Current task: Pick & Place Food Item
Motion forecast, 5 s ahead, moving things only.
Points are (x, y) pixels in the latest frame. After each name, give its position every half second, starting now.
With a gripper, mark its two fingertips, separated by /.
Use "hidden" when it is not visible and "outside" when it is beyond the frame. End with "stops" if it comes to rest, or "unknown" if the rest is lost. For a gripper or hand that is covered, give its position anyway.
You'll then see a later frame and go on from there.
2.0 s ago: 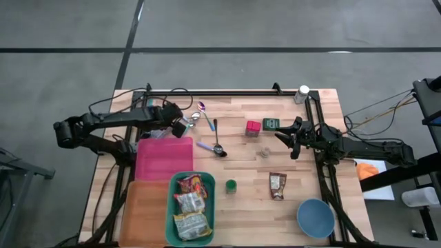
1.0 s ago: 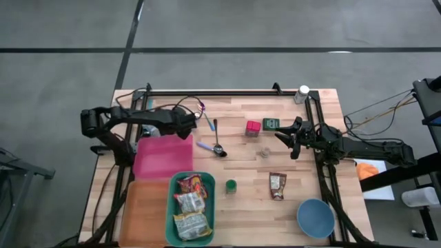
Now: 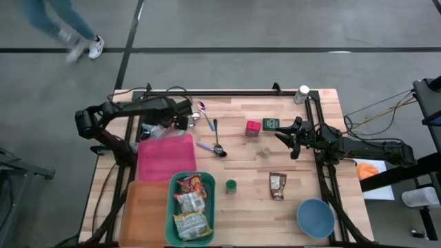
robot's left gripper: (161, 122)/(174, 124) (163, 122)/(176, 122) (163, 120)/(176, 118) (160, 123)/(172, 121) (161, 124)/(170, 123) (164, 124)/(169, 123) (165, 123)/(168, 123) (167, 122)/(170, 122) (169, 122)/(169, 122) (170, 121)/(170, 121) (172, 117)/(172, 117)

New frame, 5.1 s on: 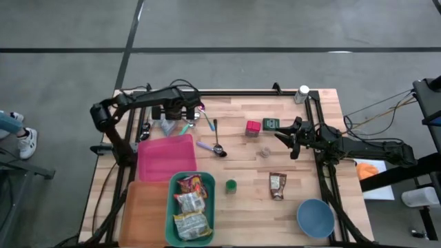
silver and blue snack bag: (165, 121) (172, 115) (179, 109) (186, 127) (192, 144) (197, 163) (196, 184) (195, 203) (196, 209) (197, 212) (198, 218)
robot's left gripper: (172, 116)/(172, 116) (174, 111)/(174, 111) (178, 107)/(178, 107) (185, 111)/(185, 111) (192, 132)/(192, 132) (189, 168)/(189, 168) (183, 194)/(183, 194) (188, 212)/(188, 212) (190, 216)/(190, 216) (190, 215)/(190, 216) (190, 211)/(192, 222)

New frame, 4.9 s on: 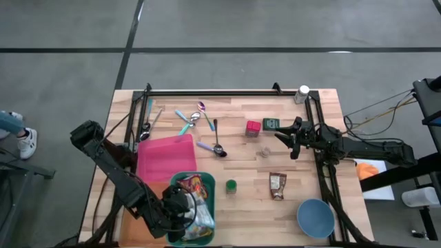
robot's left gripper: (190, 212)/(192, 221) (189, 208)/(193, 225) (190, 207)/(193, 225) (195, 194)/(199, 212) (196, 158)/(203, 175) (197, 118)/(207, 131) (194, 119)/(204, 132) (193, 117)/(202, 131) (197, 114)/(205, 128) (203, 117)/(210, 132) (209, 119)/(215, 133)

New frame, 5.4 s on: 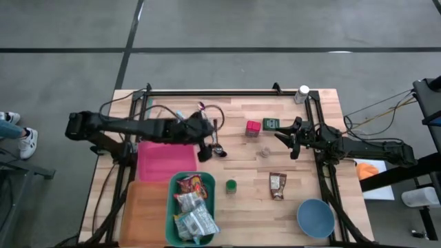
robot's left gripper: (216, 129)/(220, 146) (218, 156)/(220, 174) (230, 179)/(230, 197) (230, 177)/(230, 195) (232, 174)/(233, 191) (231, 174)/(232, 191) (233, 177)/(233, 194) (232, 180)/(231, 197) (232, 180)/(231, 197) (234, 179)/(234, 196) (235, 180)/(234, 195)

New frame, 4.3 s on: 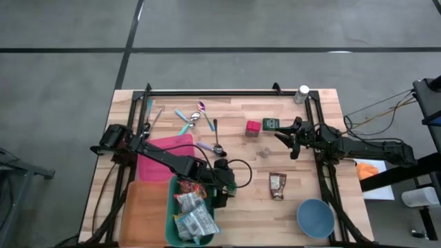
green-lidded spice jar: (231, 189) (231, 188) (231, 188) (231, 187) (232, 187) (222, 180) (213, 173) (201, 169) (180, 172) (159, 174) (160, 165)
robot's left gripper: (234, 180)/(234, 197) (235, 179)/(234, 196) (234, 181)/(234, 192) (234, 182)/(234, 191) (234, 182)/(234, 192) (236, 181)/(236, 190) (231, 168)/(233, 178) (198, 160)/(203, 170) (163, 166)/(170, 173) (153, 171)/(160, 177) (146, 150)/(153, 154)

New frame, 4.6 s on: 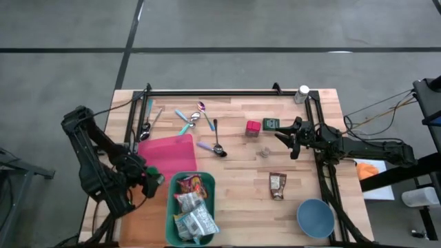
green-lidded spice jar: (155, 175) (161, 163) (167, 150) (172, 138) (167, 147) (166, 151) (176, 140) (181, 142) (182, 145) stops
robot's left gripper: (152, 167)/(159, 173) (146, 148)/(153, 150) (156, 138)/(163, 143) (170, 132)/(177, 137) (166, 143)/(172, 148) (160, 143)/(167, 148) (176, 134)/(183, 140) (180, 137)/(186, 142) (180, 139)/(186, 144) (179, 138)/(189, 146) (186, 128)/(193, 139)

